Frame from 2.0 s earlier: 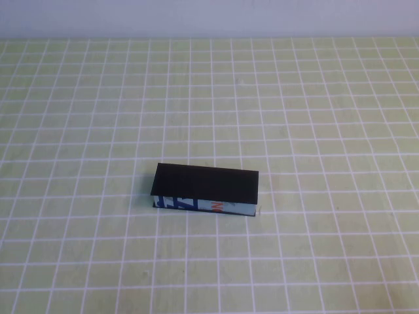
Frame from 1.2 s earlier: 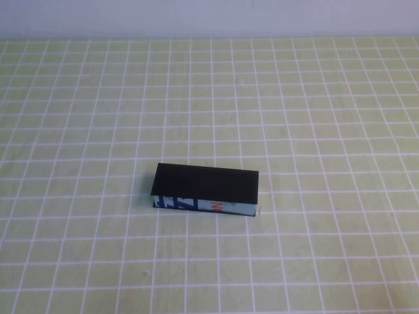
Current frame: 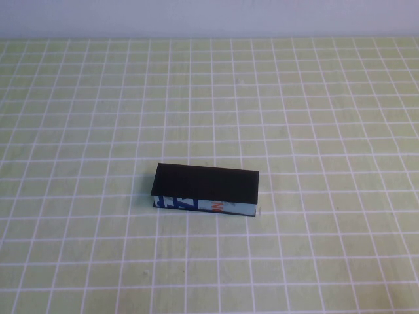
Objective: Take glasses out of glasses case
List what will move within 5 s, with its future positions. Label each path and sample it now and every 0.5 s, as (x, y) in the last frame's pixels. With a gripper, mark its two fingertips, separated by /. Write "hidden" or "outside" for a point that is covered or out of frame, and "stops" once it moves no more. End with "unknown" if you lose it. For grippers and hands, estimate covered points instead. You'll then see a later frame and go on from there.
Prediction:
robot's left gripper: outside outside outside outside (46, 183)/(46, 183) (110, 152)/(110, 152) (119, 164)/(119, 164) (152, 140)/(152, 140) (183, 146)/(183, 146) (182, 160)/(182, 160) (173, 160)/(173, 160)
robot's right gripper: outside outside outside outside outside outside outside outside (401, 220)/(401, 220) (276, 196)/(276, 196) (212, 210)/(218, 195)

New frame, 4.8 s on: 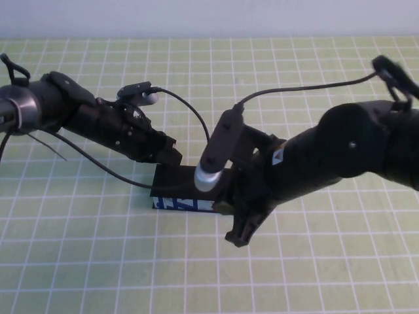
black glasses case with printed sides: (204, 190) (204, 190) (204, 190) (203, 190) (203, 191) (204, 193) (205, 195) (205, 197) (203, 200) (202, 201) (205, 199)
robot's left gripper: (180, 162)/(180, 162) (173, 160)/(173, 160) (173, 160)/(173, 160) (174, 162)/(174, 162) (174, 164)/(174, 164) (156, 126)/(156, 126) (160, 162)/(160, 162) (169, 188)/(169, 188) (172, 186)/(172, 186) stops
robot's right gripper: (220, 206)/(222, 201) (204, 212)/(209, 192) (201, 208)/(204, 189) (202, 204)/(204, 191) (202, 196)/(202, 193) (200, 184)/(201, 183) (204, 168)/(204, 167) (206, 167)/(206, 166) (202, 169)/(211, 159) (217, 219)/(217, 219) (218, 163)/(218, 163)

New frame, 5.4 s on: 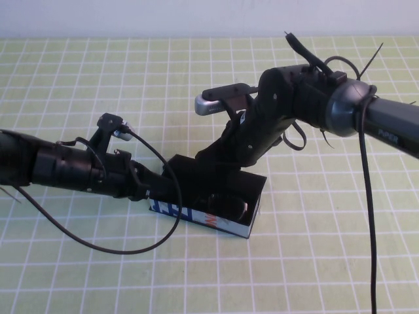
black glasses case with printed sides: (208, 196) (207, 193) (207, 190) (207, 188) stops
black-framed glasses: (209, 203) (208, 203) (207, 203) (206, 203) (206, 203) (206, 204) (206, 205) (205, 206) (205, 205) (204, 203) (202, 182)
robot's left gripper: (172, 188)/(172, 188) (172, 188)/(172, 188) (171, 182)/(171, 182) (153, 171)/(153, 171) (154, 170)/(154, 170) (153, 170)/(153, 170) (153, 170)/(153, 170) (153, 170)/(153, 170) (152, 170)/(152, 170) (152, 170)/(152, 170) (151, 165)/(151, 165)
robot's right gripper: (220, 171)/(220, 171) (207, 170)/(207, 170) (191, 193)/(199, 181) (197, 203)/(205, 189) (194, 198)/(203, 183) (193, 193)/(202, 179) (197, 198)/(207, 181) (197, 208)/(208, 191) (195, 207)/(206, 191) (197, 203)/(203, 196) (195, 181)/(196, 180)

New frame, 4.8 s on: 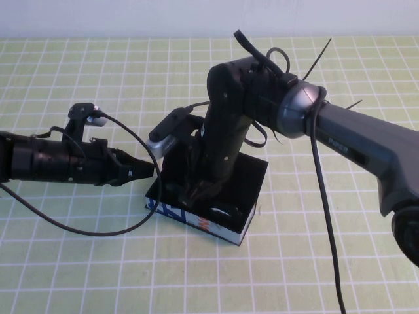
black-framed glasses: (203, 201) (201, 153) (276, 136) (328, 193) (319, 195) (311, 198) stops
robot's left gripper: (152, 170)/(152, 170) (146, 145)/(146, 145) (138, 135)/(138, 135) (143, 139)/(143, 139) (142, 146)/(142, 146) (116, 98)/(116, 98) (58, 118)/(58, 118) outside outside stops
robot's right gripper: (199, 199)/(200, 197) (192, 145)/(193, 145) (296, 128)/(297, 127) (316, 182)/(317, 183) (302, 185)/(319, 188) (357, 176)/(358, 177) outside outside outside outside outside

